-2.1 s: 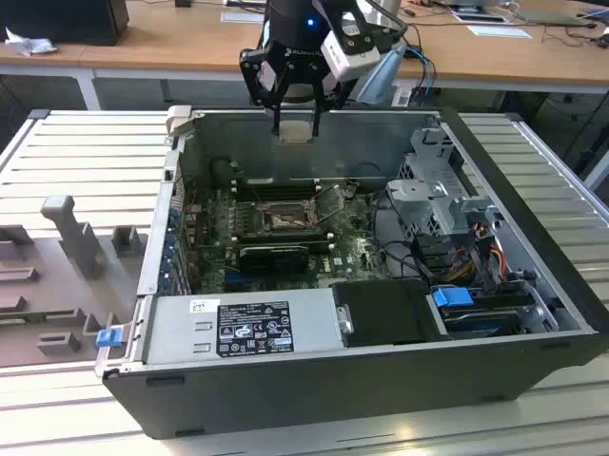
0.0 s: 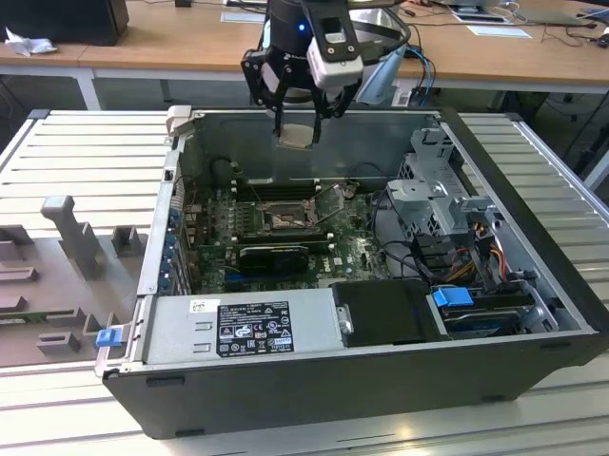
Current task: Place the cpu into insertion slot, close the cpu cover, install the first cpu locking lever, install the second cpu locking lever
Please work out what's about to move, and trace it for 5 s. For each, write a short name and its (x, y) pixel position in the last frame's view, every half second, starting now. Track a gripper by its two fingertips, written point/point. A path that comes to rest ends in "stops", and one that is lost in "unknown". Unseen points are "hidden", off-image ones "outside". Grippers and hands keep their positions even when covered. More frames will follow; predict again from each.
square silver CPU: (296, 137) (296, 138) (296, 139) (297, 140) (297, 142) (298, 143) (298, 145) (298, 147) (298, 149) stops
gripper: (314, 152)/(281, 146) (314, 153)/(282, 146) (315, 154)/(284, 146) (315, 157)/(285, 147) (315, 160)/(285, 150) (315, 162)/(287, 151) (315, 165)/(288, 152) (315, 168)/(290, 153) (314, 171)/(291, 155) (313, 174)/(292, 157) (312, 176)/(293, 158)

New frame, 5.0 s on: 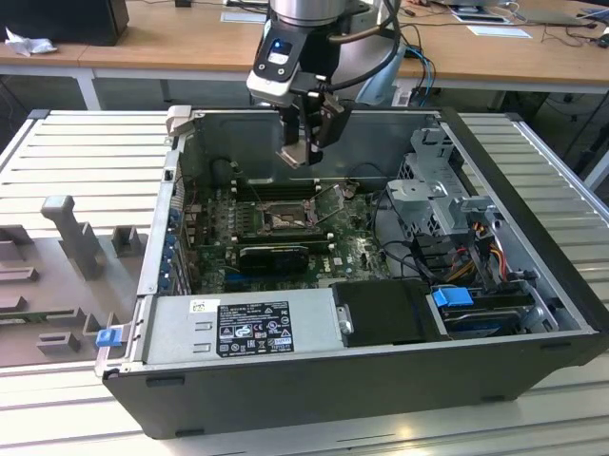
square silver CPU: (298, 153) (297, 155) (297, 157) (297, 159) (297, 161) (298, 163) (298, 166) (298, 170) (298, 174) (298, 178) (298, 179)
gripper: (312, 176)/(293, 158) (311, 177)/(294, 159) (310, 179)/(295, 160) (309, 181)/(296, 161) (308, 183)/(298, 162) (307, 185)/(300, 164) (306, 189)/(301, 168) (305, 196)/(301, 175) (305, 200)/(301, 179) stops

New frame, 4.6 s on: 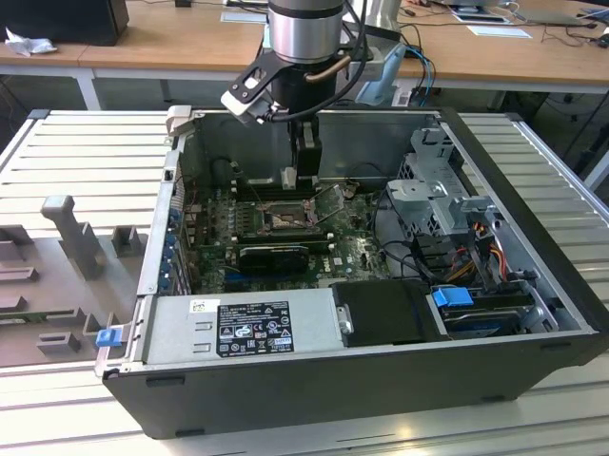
square silver CPU: (298, 179) (298, 180) (297, 180) (297, 181) (296, 185) (296, 189) (295, 193) (295, 197) (295, 202) stops
gripper: (304, 202)/(300, 181) (304, 203)/(300, 183) (304, 204)/(300, 184) (304, 206)/(300, 185) (303, 210)/(300, 189) (303, 214)/(299, 194) (303, 218)/(299, 197) (302, 222)/(299, 202) (301, 228)/(298, 207) stops

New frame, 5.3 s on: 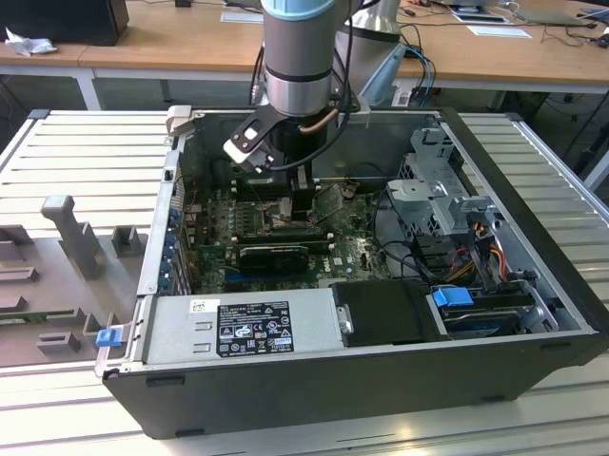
gripper: (300, 231)/(296, 211) (297, 232)/(294, 211) (292, 234)/(289, 214) (291, 238)/(289, 218) (291, 239)/(288, 219) (291, 240)/(288, 218) (291, 239)/(288, 216) (291, 239)/(288, 216) (291, 234)/(289, 215) (291, 230)/(290, 221) (290, 224)/(290, 224)

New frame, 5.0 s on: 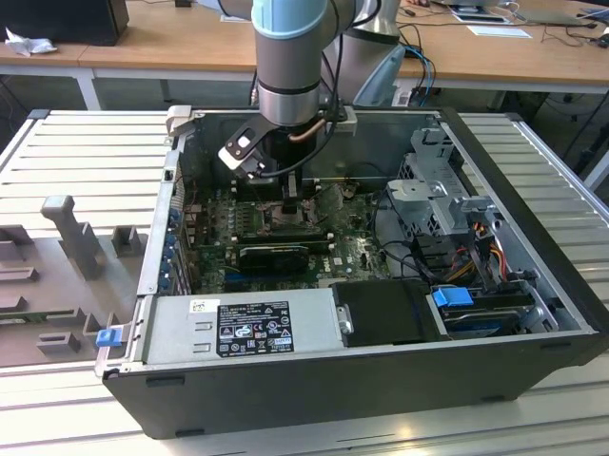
gripper: (290, 224)/(290, 224) (290, 221)/(290, 221) (291, 214)/(291, 214) (301, 213)/(301, 212) (304, 200)/(304, 200) (314, 198)/(314, 198) (329, 198)/(329, 197) (342, 199)/(341, 199) (349, 201)/(349, 201) (354, 203)/(354, 202) (358, 205)/(358, 204)

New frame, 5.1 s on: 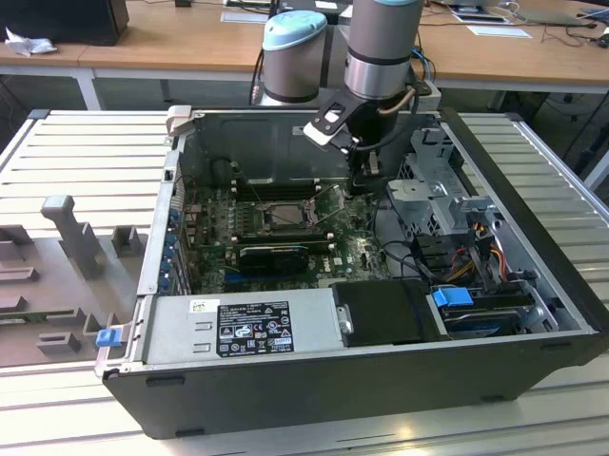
metal CPU socket cover: (327, 202) (323, 200) (318, 199) (311, 198) (301, 203) (288, 213) stops
gripper: (358, 205)/(358, 205) (352, 207)/(352, 206) (339, 207)/(339, 207) (328, 207)/(328, 207) (315, 208)/(315, 208) (304, 211)/(304, 210) (300, 215)/(300, 215) (287, 218)/(287, 218) stops

